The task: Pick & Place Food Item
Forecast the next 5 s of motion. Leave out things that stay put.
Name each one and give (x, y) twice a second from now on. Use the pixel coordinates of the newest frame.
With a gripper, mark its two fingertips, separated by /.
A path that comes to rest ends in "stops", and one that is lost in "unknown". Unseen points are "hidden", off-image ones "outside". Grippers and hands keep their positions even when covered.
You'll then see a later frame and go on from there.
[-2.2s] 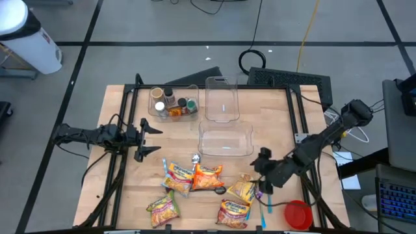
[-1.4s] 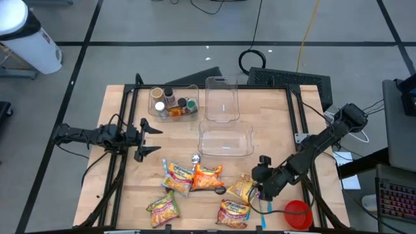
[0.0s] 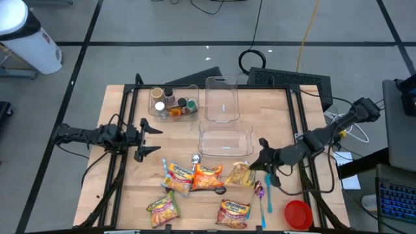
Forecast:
yellow ramen packet: (240, 175) (231, 144) (222, 114) (220, 98) (222, 96) stops
robot's right gripper: (249, 168)/(249, 168) (237, 135)/(237, 135) (227, 99)/(227, 99) (225, 82)/(225, 82) (222, 85)/(222, 85) (225, 81)/(225, 80) (225, 82)/(227, 76) (222, 85)/(226, 76) (220, 140)/(220, 128) (242, 193)/(236, 182) (243, 207)/(240, 196)

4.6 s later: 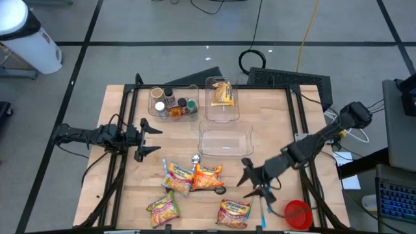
red ramen packet: (233, 214) (233, 214) (233, 214) (233, 214) (233, 213) (233, 213) (232, 180) (230, 147) (226, 110) (221, 88) (219, 89)
robot's right gripper: (243, 197)/(237, 187) (244, 209)/(240, 198) (247, 213)/(243, 202) (246, 212)/(243, 202) (248, 208)/(246, 202) (244, 203)/(244, 202) (242, 193)/(242, 193) (237, 148)/(237, 148) (232, 102)/(232, 102) (225, 79)/(225, 79) (224, 84)/(224, 84)

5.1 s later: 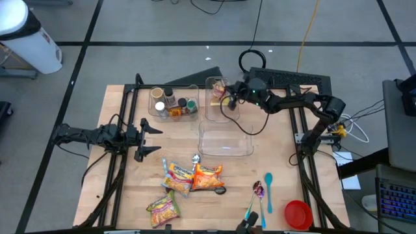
red ramen packet: (219, 90) (218, 94) (217, 98) (216, 102) stops
blue and yellow ramen packet: (178, 179) (178, 179) (178, 179) (178, 179) (178, 179) (178, 179) (178, 179) (178, 179) (178, 177) (178, 174) (182, 168)
robot's left gripper: (163, 133)/(161, 148) (163, 133)/(161, 148) (163, 133)/(161, 148) (163, 133)/(161, 148) (163, 133)/(161, 148) (162, 133)/(159, 147) (166, 136)/(164, 146) (174, 160)/(174, 173) (173, 166)/(174, 175) (174, 169)/(174, 172) (176, 162)/(176, 162)
robot's right gripper: (224, 87)/(224, 87) (226, 92)/(227, 92) (226, 93)/(230, 88) (233, 100)/(238, 91) (240, 134)/(238, 125) (243, 153)/(239, 143) (243, 153)/(239, 143) (243, 153)/(239, 143) (243, 153)/(239, 143) (243, 153)/(239, 143) (241, 148)/(238, 137)

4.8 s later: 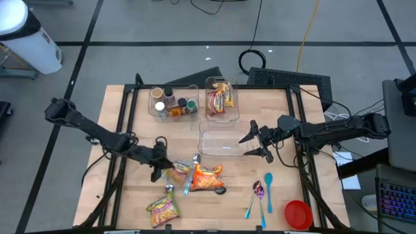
blue and yellow ramen packet: (177, 172) (189, 162) (199, 154) (203, 153) (204, 154) (206, 154) (209, 152) (208, 143) (211, 112) (220, 93) (220, 88)
robot's left gripper: (175, 167)/(175, 167) (178, 152)/(178, 152) (197, 150)/(197, 150) (204, 150)/(204, 151) (206, 151)/(206, 151) (207, 151)/(207, 151) (211, 151)/(211, 154) (202, 139)/(201, 149) (190, 125)/(191, 134) (190, 121)/(192, 130) (190, 122)/(191, 130)
robot's right gripper: (243, 153)/(239, 143) (238, 143)/(236, 132) (224, 144)/(222, 134) (212, 150)/(208, 140) (211, 152)/(207, 143) (211, 152)/(209, 147) (210, 149)/(210, 149) (210, 144)/(210, 144) (213, 110)/(213, 110) (223, 92)/(223, 92) (223, 84)/(223, 84)

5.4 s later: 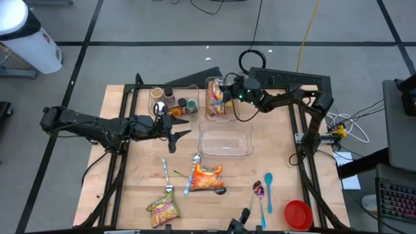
green ramen packet: (164, 209) (164, 209) (164, 209) (164, 209) (164, 209) (164, 209) (164, 209) (164, 209) (165, 208) (168, 202) (177, 187)
robot's left gripper: (189, 122)/(191, 130) (189, 121)/(191, 130) (189, 121)/(191, 130) (189, 121)/(191, 130) (189, 121)/(191, 130) (190, 124)/(191, 133) (174, 172)/(173, 180) (159, 199)/(159, 207) (158, 201)/(159, 207) (158, 205)/(158, 205) (168, 187)/(168, 187)
robot's right gripper: (219, 87)/(219, 87) (220, 89)/(222, 87) (219, 86)/(225, 79) (219, 99)/(223, 93) (221, 93)/(224, 90) (219, 111)/(220, 104) (228, 130)/(228, 124) (227, 132)/(227, 125) stops

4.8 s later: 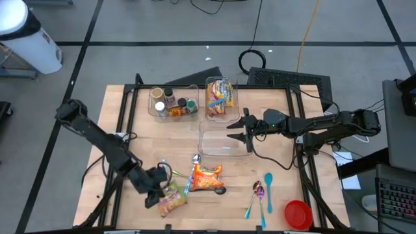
green ramen packet: (170, 199) (186, 170) (202, 140) (208, 138) (209, 138) (211, 134) (214, 129) (217, 120) (220, 112) stops
robot's left gripper: (164, 198)/(164, 198) (173, 163)/(173, 163) (193, 137)/(193, 137) (200, 133)/(200, 133) (201, 132)/(201, 132) (201, 131)/(201, 133) (195, 128)/(195, 131) stops
robot's right gripper: (227, 135)/(227, 128) (227, 133)/(227, 127) (222, 131)/(223, 121) (210, 133)/(210, 122) (208, 134)/(208, 126) (208, 130)/(208, 130) (216, 117)/(216, 117) (223, 98)/(223, 98) (221, 107)/(221, 107) (223, 111)/(223, 110) (225, 112)/(225, 105)

